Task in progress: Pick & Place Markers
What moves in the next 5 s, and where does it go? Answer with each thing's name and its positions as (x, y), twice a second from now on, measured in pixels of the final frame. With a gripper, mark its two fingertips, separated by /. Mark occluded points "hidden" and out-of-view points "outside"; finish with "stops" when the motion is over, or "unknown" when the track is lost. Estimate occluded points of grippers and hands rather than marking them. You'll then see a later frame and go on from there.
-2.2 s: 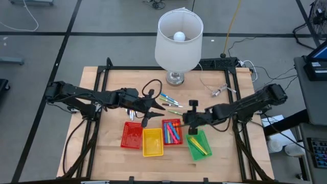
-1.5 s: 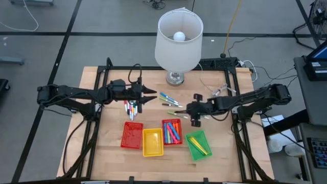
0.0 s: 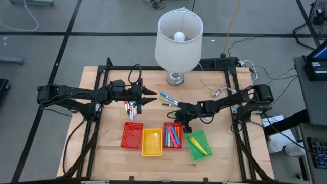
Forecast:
red basket with colourful markers: (173, 135) (173, 142) (173, 142) (172, 142) (168, 141) stops
green basket with yellow markers: (198, 145) (198, 145) (198, 145) (194, 145) (188, 144) stops
dark blue capped marker: hidden hidden (199, 114) (199, 114) (199, 114) (199, 114) (199, 114) (199, 114) (198, 114) (191, 109) (185, 104)
robot's left gripper: (157, 94)/(157, 98) (157, 94)/(157, 98) (157, 94)/(157, 99) (157, 95)/(157, 99) (157, 95)/(157, 99) (155, 95)/(155, 100) (150, 91)/(151, 95) (150, 91)/(151, 95) (150, 91)/(151, 95) (155, 92)/(156, 96) (164, 98)/(164, 103)
robot's right gripper: (174, 121)/(174, 121) (177, 127)/(177, 127) (212, 139)/(212, 139) (203, 149)/(203, 149) (209, 134)/(209, 134) (206, 116)/(207, 113) (202, 115)/(203, 111) (201, 118)/(202, 114) (202, 116)/(203, 115) (192, 109)/(192, 108) (184, 101)/(184, 100)

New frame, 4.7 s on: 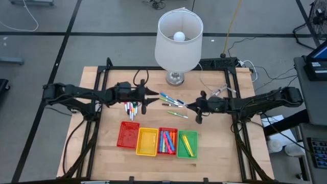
dark blue capped marker: (186, 105) (185, 103) (184, 105) (183, 106) (182, 107) (182, 107) (182, 107) (182, 108) (182, 108) (170, 111) (151, 125)
robot's left gripper: (160, 95)/(160, 99) (164, 98)/(164, 103) (173, 100)/(173, 105) (178, 103)/(177, 107) (180, 101)/(180, 108) (180, 102)/(180, 109) (185, 102)/(185, 108) (183, 103)/(182, 108) (183, 104)/(182, 108) (172, 105)/(172, 107) (150, 128)/(150, 129)
robot's right gripper: (187, 106)/(187, 105) (183, 102)/(183, 101) (181, 106)/(181, 105) (180, 105)/(180, 105) (179, 106)/(179, 105) (179, 106)/(179, 105) (179, 106)/(179, 105) (180, 108)/(180, 107) (180, 108)/(180, 107) (180, 104)/(180, 101) (190, 90)/(193, 86)

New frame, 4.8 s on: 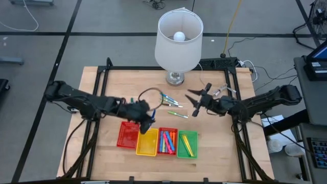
dark blue capped marker: (152, 120) (148, 135) (147, 142) stops
green capped marker: (178, 114) (178, 114) (178, 114) (178, 114) (178, 114) (178, 114) (178, 114) (178, 115) (178, 115) (174, 109) (169, 101)
robot's left gripper: (154, 120)/(155, 121) (150, 135)/(151, 135) (149, 140)/(150, 141) (152, 135)/(153, 137) (161, 108)/(162, 112) (156, 91)/(156, 94) (153, 90)/(153, 93) (154, 90)/(154, 94) stops
robot's right gripper: (185, 95)/(187, 90) (198, 87)/(200, 83) (198, 87)/(201, 82) (197, 88)/(200, 83) (180, 100)/(182, 96) (177, 111)/(178, 107) (179, 116)/(180, 112) (181, 117)/(181, 115) (182, 116)/(182, 116) (177, 106)/(177, 106) (170, 99)/(170, 98)

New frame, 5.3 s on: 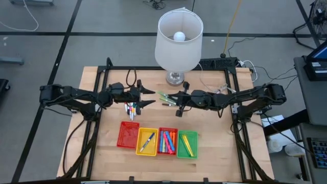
green capped marker: (167, 97) (166, 99) (166, 100) (165, 101) (165, 100) (164, 100) (153, 118) (146, 134) (147, 139) (149, 142) (149, 143)
robot's left gripper: (156, 93)/(156, 101) (162, 92)/(162, 100) (166, 95)/(166, 102) (166, 99)/(166, 100) (166, 98)/(166, 100) (164, 96)/(165, 97) (155, 118)/(155, 119) (146, 136)/(147, 138) (147, 134)/(147, 135) (146, 136)/(146, 138) (150, 134)/(150, 137)
robot's right gripper: (168, 96)/(168, 95) (166, 98)/(166, 97) (165, 99)/(166, 99) (166, 100)/(166, 99) (168, 103)/(169, 101) (177, 99)/(179, 94) (181, 98)/(183, 92) stops

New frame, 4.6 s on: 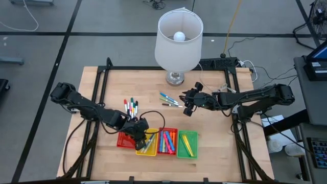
robot's left gripper: (146, 136)/(147, 139) (151, 130)/(152, 133) (150, 107)/(150, 109) (145, 94)/(144, 97) stops
robot's right gripper: (180, 97)/(182, 92) (180, 97)/(182, 92) (180, 97)/(182, 92) (175, 101)/(176, 97) (176, 108)/(177, 103) (178, 109)/(179, 104) (179, 110)/(180, 106) stops

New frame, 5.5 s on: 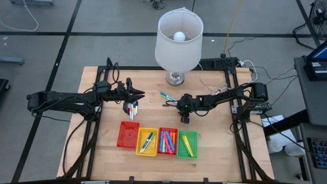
dark brown capped marker: (173, 106) (173, 106) (173, 106) (173, 106) (173, 107) (172, 109) (172, 108) (169, 103) (166, 98) stops
robot's left gripper: (145, 93)/(145, 95) (143, 90)/(143, 93) (144, 91)/(144, 94) (144, 91)/(144, 94) (144, 90)/(144, 93) (144, 90)/(144, 93) (144, 90)/(144, 93) (144, 90)/(144, 93) (148, 89)/(149, 96) (157, 92)/(157, 100) (169, 97)/(168, 105)
robot's right gripper: (177, 112)/(178, 107) (176, 110)/(177, 105) (174, 108)/(174, 103) (176, 108)/(176, 103) (177, 110)/(177, 106) (178, 110)/(179, 107) (178, 109)/(178, 108) (175, 101)/(175, 100) (170, 96)/(170, 95) (169, 97)/(169, 97) (169, 99)/(169, 98)

